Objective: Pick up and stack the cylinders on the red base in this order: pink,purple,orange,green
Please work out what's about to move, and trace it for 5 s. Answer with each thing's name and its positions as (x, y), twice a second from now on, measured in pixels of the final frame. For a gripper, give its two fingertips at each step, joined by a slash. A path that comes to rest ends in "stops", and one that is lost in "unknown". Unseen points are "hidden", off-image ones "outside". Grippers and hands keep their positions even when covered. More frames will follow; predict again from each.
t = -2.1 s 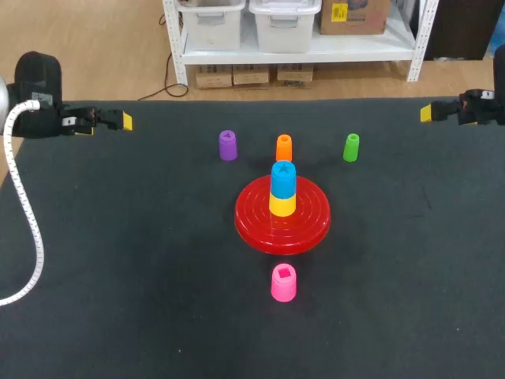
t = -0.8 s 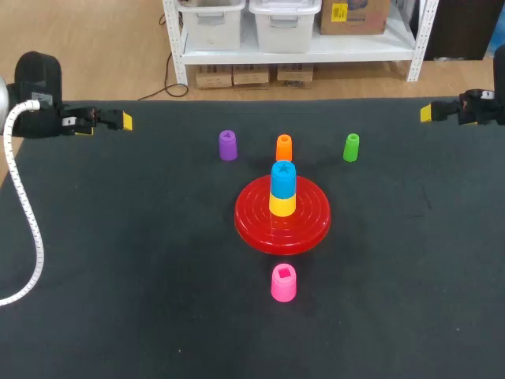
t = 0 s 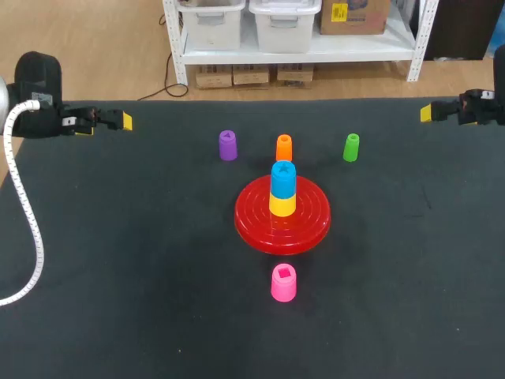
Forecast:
robot's left gripper: (92, 130)/(128, 126) (103, 121)/(136, 133) (89, 111)/(108, 135) (105, 119)/(115, 145) (102, 120)/(112, 146) (100, 123)/(107, 150) stops
robot's right gripper: (424, 117)/(459, 119) (424, 117)/(459, 119) (424, 117)/(459, 119) (424, 117)/(459, 119) (424, 117)/(459, 119) (424, 117)/(459, 119) (424, 117)/(459, 119) (402, 118)/(437, 112) (333, 204)/(362, 176) (278, 288)/(307, 246) (281, 283)/(309, 244)

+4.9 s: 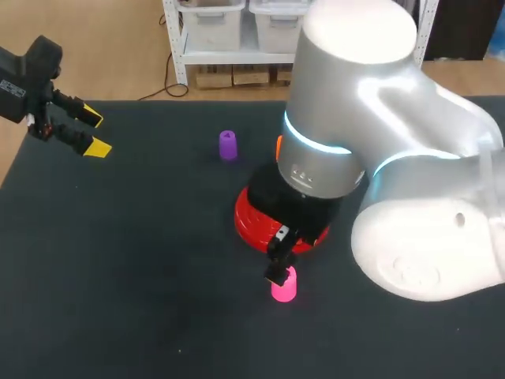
pink cylinder: (283, 283) (283, 283) (283, 283) (283, 283) (282, 283) (271, 213) (291, 153) (285, 156) (285, 159) (283, 161) (279, 160)
robot's right gripper: (279, 282)/(308, 243) (278, 289)/(306, 250) (273, 290)/(301, 251) (278, 280)/(292, 260) (278, 281)/(290, 265) (268, 211)/(281, 197) (289, 147)/(305, 138) (281, 151)/(296, 142) (281, 153)/(296, 144) (279, 158)/(295, 150) (255, 150)/(293, 133)

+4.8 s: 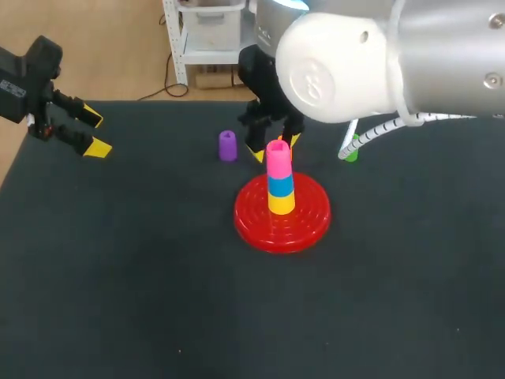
robot's right gripper: (261, 157)/(286, 145) (266, 128)/(311, 112) (285, 118)/(330, 104) (236, 110)/(278, 92) (213, 96)/(253, 78) (212, 91)/(252, 73) (215, 121)/(255, 102) (214, 129)/(253, 114) (210, 132)/(248, 117) (212, 136)/(250, 121) (212, 142)/(251, 127)

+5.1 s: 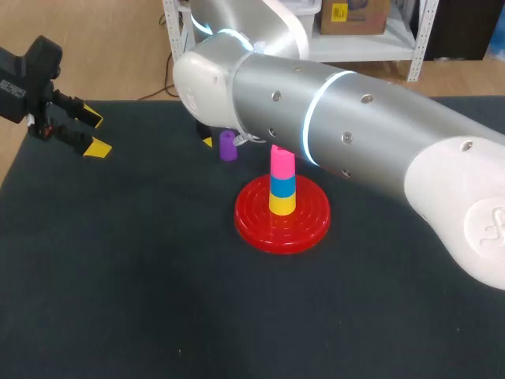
purple cylinder: (228, 145) (228, 145) (228, 145) (229, 146) (229, 144) (231, 127) (247, 106) (266, 105) (281, 115) (281, 127) (282, 131)
robot's right gripper: (212, 142)/(251, 128) (216, 141)/(247, 130) (221, 140)/(239, 134) (219, 142)/(237, 135) (222, 140)/(238, 135) (220, 123)/(235, 119) (238, 96)/(254, 90) (258, 85)/(274, 79) (273, 105)/(290, 99) (274, 122)/(290, 116) (275, 125)/(291, 118)

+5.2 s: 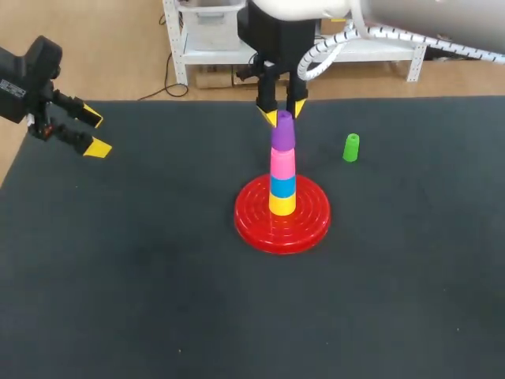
robot's right gripper: (275, 123)/(291, 116) (276, 131)/(292, 124) (277, 138)/(293, 130) (268, 135)/(289, 125) (268, 88)/(318, 73) (281, 108)/(329, 105) (272, 134)/(317, 129) (274, 144)/(317, 138) (276, 144)/(304, 140) (275, 144)/(298, 141) (281, 142)/(294, 140)

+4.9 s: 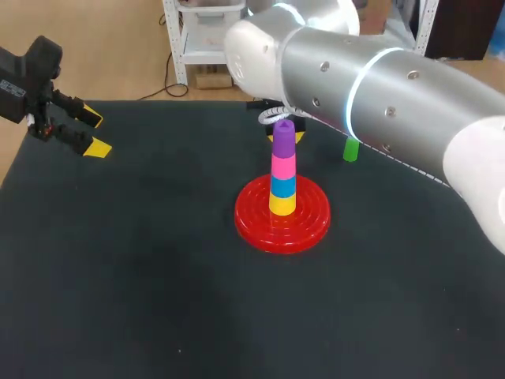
orange cylinder: hidden (284, 130) (282, 77) (275, 64) (273, 74) (273, 78) (278, 81) (283, 96) (283, 107) stops
robot's right gripper: (279, 143)/(296, 141) (279, 123)/(292, 121) (276, 67)/(292, 64) (268, 45)/(284, 41) (265, 68)/(280, 62) (265, 69)/(281, 63) (275, 71)/(290, 65) (277, 88)/(292, 82) (277, 99)/(293, 93) (279, 100)/(294, 94) (275, 102)/(291, 96)

